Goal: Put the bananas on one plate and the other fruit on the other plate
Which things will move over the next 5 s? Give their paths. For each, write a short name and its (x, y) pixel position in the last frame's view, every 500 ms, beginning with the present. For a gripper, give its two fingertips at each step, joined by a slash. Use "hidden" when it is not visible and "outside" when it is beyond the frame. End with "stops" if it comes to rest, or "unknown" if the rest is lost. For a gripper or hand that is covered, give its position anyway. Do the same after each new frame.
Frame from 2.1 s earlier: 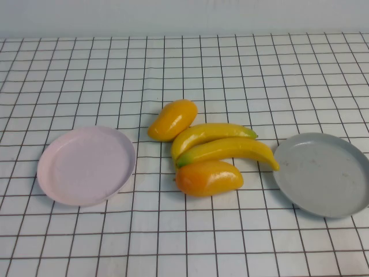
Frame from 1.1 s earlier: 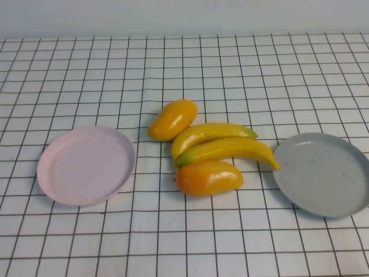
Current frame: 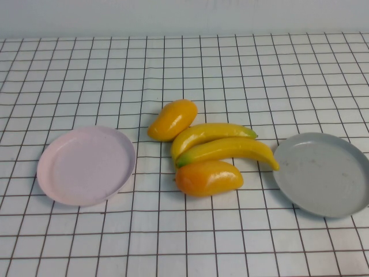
large orange mango: (209, 178) (209, 178) (209, 178) (209, 178) (209, 178) (212, 182) (209, 153) (130, 132) (72, 137) (63, 146) (59, 149)
robot's left gripper: outside outside (37, 185)/(46, 189) (177, 150)/(192, 192) (208, 152)/(216, 190) (209, 167)/(217, 200) (209, 151)/(218, 180) (102, 128)/(127, 144) (71, 144)/(98, 152) (48, 138)/(79, 147) (95, 95)/(124, 111)

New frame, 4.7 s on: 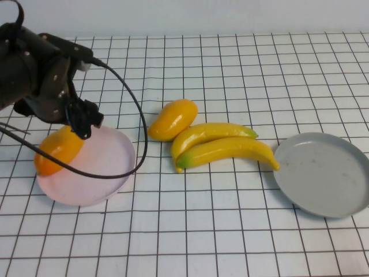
yellow mango: (173, 120) (173, 120) (172, 119) (164, 116) (136, 127) (88, 160) (87, 166) (90, 175) stops
robot's left gripper: (47, 113)/(80, 125) (124, 101)/(150, 115) (162, 101)/(185, 114) (164, 107)/(185, 120) (131, 113)/(156, 127) (79, 150)/(107, 157) (73, 149)/(106, 159) (57, 125)/(96, 135) (30, 147)/(31, 147) outside outside

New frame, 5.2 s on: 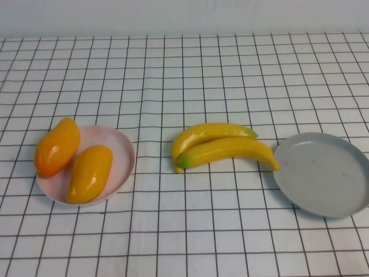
green-tipped yellow banana: (228, 151) (228, 151) (228, 151) (228, 151) (228, 151) (228, 151) (228, 151) (228, 151) (228, 151) (227, 152) (220, 154)
yellow banana: (208, 137) (208, 137) (208, 137) (208, 137) (208, 137) (208, 137) (208, 137) (208, 137) (208, 137) (208, 137) (204, 129)
robot's right gripper: outside outside outside outside outside outside outside (336, 165)/(344, 155) (270, 164)/(276, 138) (228, 159)/(233, 138) (225, 160)/(229, 146)

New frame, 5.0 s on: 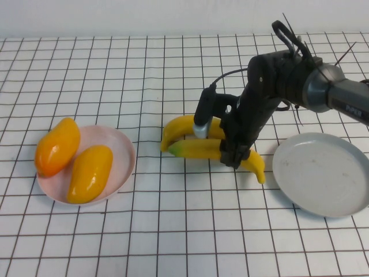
green-tipped yellow banana: (220, 154) (306, 120) (325, 145) (340, 167) stops
yellow banana: (204, 129) (204, 129) (204, 129) (204, 129) (204, 129) (204, 129) (204, 129) (220, 133) (260, 143) (300, 154) (314, 163)
robot's right gripper: (225, 160)/(229, 146) (303, 135)/(316, 125) (352, 165)/outside (340, 175)/(365, 167) (334, 142)/(352, 136) (278, 132)/(292, 117) (217, 119)/(228, 100) (221, 142)/(229, 127) (251, 106)/(264, 98) (311, 166)/(329, 162) (320, 188)/(340, 184)

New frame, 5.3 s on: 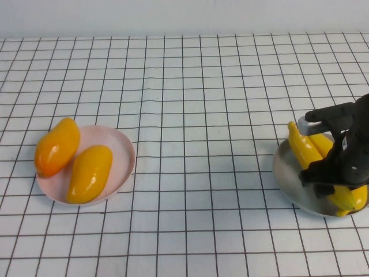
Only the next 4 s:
yellow banana: (319, 168) (336, 145) (353, 122) (315, 145) (306, 156) stops
robot's right gripper: (320, 191)/(348, 185) (353, 161)/outside outside (317, 168)/(334, 163) (331, 137)/(345, 134) outside outside outside outside

